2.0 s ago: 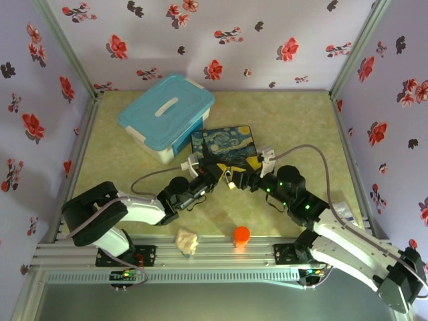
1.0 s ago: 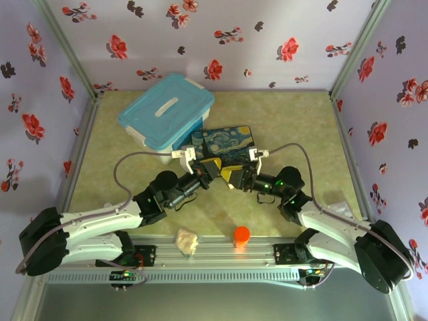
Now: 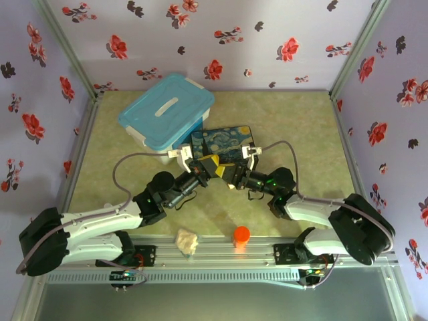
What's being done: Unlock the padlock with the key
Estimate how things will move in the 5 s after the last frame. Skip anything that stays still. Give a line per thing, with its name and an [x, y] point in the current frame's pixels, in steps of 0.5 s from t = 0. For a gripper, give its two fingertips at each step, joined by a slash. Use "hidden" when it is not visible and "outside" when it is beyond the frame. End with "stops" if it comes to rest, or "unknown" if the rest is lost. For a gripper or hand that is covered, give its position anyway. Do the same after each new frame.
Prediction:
brass padlock: [230, 181] [230, 181] [230, 181] [230, 181] hidden hidden hidden hidden [230, 168] [230, 165] [230, 161]
small metal key: hidden hidden [229, 171] [243, 176] [250, 179] [252, 182] [251, 185] [246, 185] [241, 178] [239, 175] [238, 174]
robot's left gripper: [218, 157]/[219, 157] [214, 157]/[221, 158] [200, 165]/[214, 163] [219, 174]/[236, 174] [223, 179]/[239, 179] [227, 180]/[237, 180] [230, 181]/[233, 181] [229, 181]/[232, 181] [231, 172]/[233, 171] [232, 166]/[233, 165] [232, 160]/[233, 159]
robot's right gripper: [215, 169]/[215, 168] [217, 168]/[217, 168] [235, 170]/[235, 170] [249, 178]/[249, 178] [255, 179]/[255, 179] [255, 182]/[255, 182] [254, 188]/[254, 188] [250, 188]/[250, 188] [244, 181]/[244, 181] [243, 178]/[243, 178] [241, 176]/[241, 176]

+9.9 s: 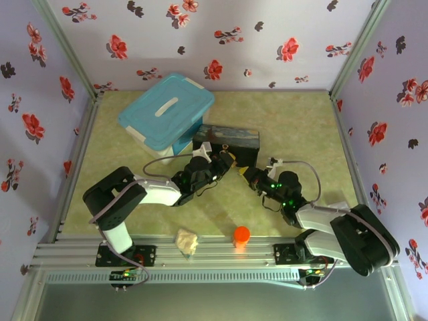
Starry Night tin box: [226, 146] [227, 145] [228, 145] [229, 144] [229, 144] [230, 143] [231, 142] [233, 147] stops
brass padlock: [231, 159] [232, 160] [233, 161] [234, 161] [235, 162] [235, 160] [235, 158] [238, 165] [237, 168] [236, 168] [233, 167]
small metal key: [239, 170] [239, 170] [241, 169] [241, 169] [241, 169] [241, 167] [241, 165] [243, 174] [243, 178] hidden hidden
robot's left gripper: [234, 158]/[235, 157] [236, 159]/[236, 158] [236, 160]/[237, 158] [237, 161]/[238, 159] [239, 162]/[240, 160] [241, 160]/[242, 159] [240, 157]/[240, 156] [243, 165]/[244, 164] [240, 169]/[241, 168] stops
robot's right gripper: [241, 170]/[241, 170] [242, 170]/[242, 170] [242, 169]/[242, 169] [243, 169]/[243, 169] [244, 170]/[244, 170] [244, 167]/[244, 167] [243, 163]/[243, 163] [247, 170]/[252, 172] [245, 181]/[250, 178] [241, 185]/[246, 180] [241, 176]/[241, 175]

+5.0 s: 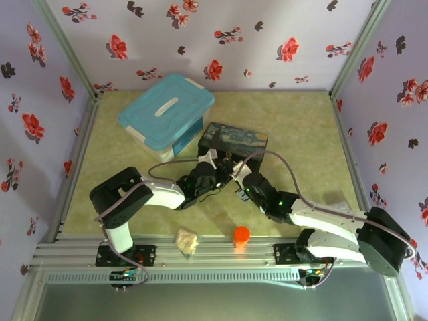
Starry Night tin box: [233, 148] [232, 148] [232, 150] [231, 153] [229, 156] stops
brass padlock: [233, 167] [232, 167] [233, 168] [231, 174] [228, 184] hidden hidden hidden hidden hidden hidden
small metal key: hidden [238, 175] [240, 177] [237, 184] [231, 194] [226, 197] [225, 198] hidden hidden hidden hidden
robot's left gripper: [238, 168]/[240, 166] [237, 167]/[238, 165] [238, 168]/[239, 167] [236, 172]/[237, 171] [228, 187]/[229, 187] [226, 186]/[228, 186] [223, 188]/[227, 188] [217, 192]/[223, 192] [218, 192]/[222, 193] [213, 193]/[220, 195] [213, 190]/[223, 192]
robot's right gripper: [241, 176]/[241, 175] [240, 174]/[240, 174] [242, 176]/[242, 176] [251, 175]/[254, 174] [258, 177]/[263, 177] stops

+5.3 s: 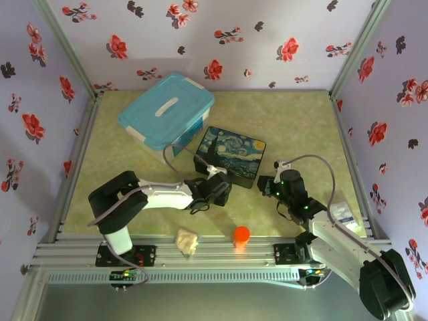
Starry Night tin box: [229, 156] [230, 157] [230, 157] [230, 157] [230, 157] [230, 157] [230, 157] [229, 156] [229, 156] [236, 155] [244, 154]
brass padlock: hidden hidden hidden hidden [223, 189] [222, 189] [221, 189] [221, 187] [221, 187] [231, 185] [240, 184]
robot's left gripper: [216, 191]/[225, 193] [217, 191]/[219, 191] [217, 193]/[221, 195] [221, 194]/[227, 197] [212, 183]/[225, 186] [196, 182]/[211, 181] [196, 182]/[210, 181] [192, 184]/[206, 182] [191, 184]/[205, 182] [196, 171]/[211, 170] [210, 153]/[225, 154]
robot's right gripper: [260, 177]/[264, 177] [260, 178]/[264, 179] [260, 178]/[264, 178] [261, 178]/[265, 178] [260, 174]/[266, 175] [239, 191]/[246, 190] [222, 189]/[230, 188] [219, 190]/[226, 189] [221, 191]/[223, 191] [235, 192]/[236, 192] [246, 191]/[248, 191]

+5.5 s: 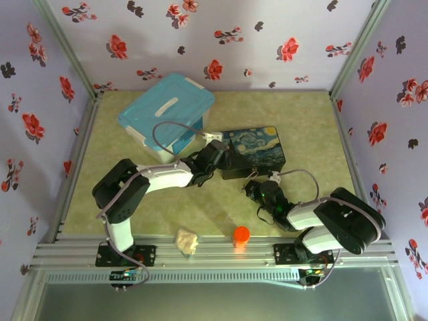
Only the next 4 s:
Starry Night tin box: [251, 152] [251, 150] [251, 148] [249, 146] [243, 140] stops
brass padlock: [249, 182] [259, 172] [262, 168] [261, 171] [256, 186] [263, 187] [268, 189] stops
small metal key: [243, 191] [250, 179] [254, 175] [254, 179] [252, 195] [260, 196] [267, 198] stops
robot's left gripper: [215, 153]/[228, 153] [216, 152]/[229, 153] [216, 152]/[228, 153] [210, 147]/[223, 147] [203, 139]/[218, 140] [196, 134]/[213, 135] [174, 142]/[193, 143] [116, 163]/[143, 157] [109, 169]/[134, 164]
robot's right gripper: [249, 183]/[250, 183] [257, 172]/[258, 173] [263, 165]/[264, 166] [259, 172]/[260, 173] [256, 189]/[257, 190] [263, 189]/[264, 190] [267, 190]/[273, 192] [276, 165]/[299, 172] [293, 161]/[316, 167]

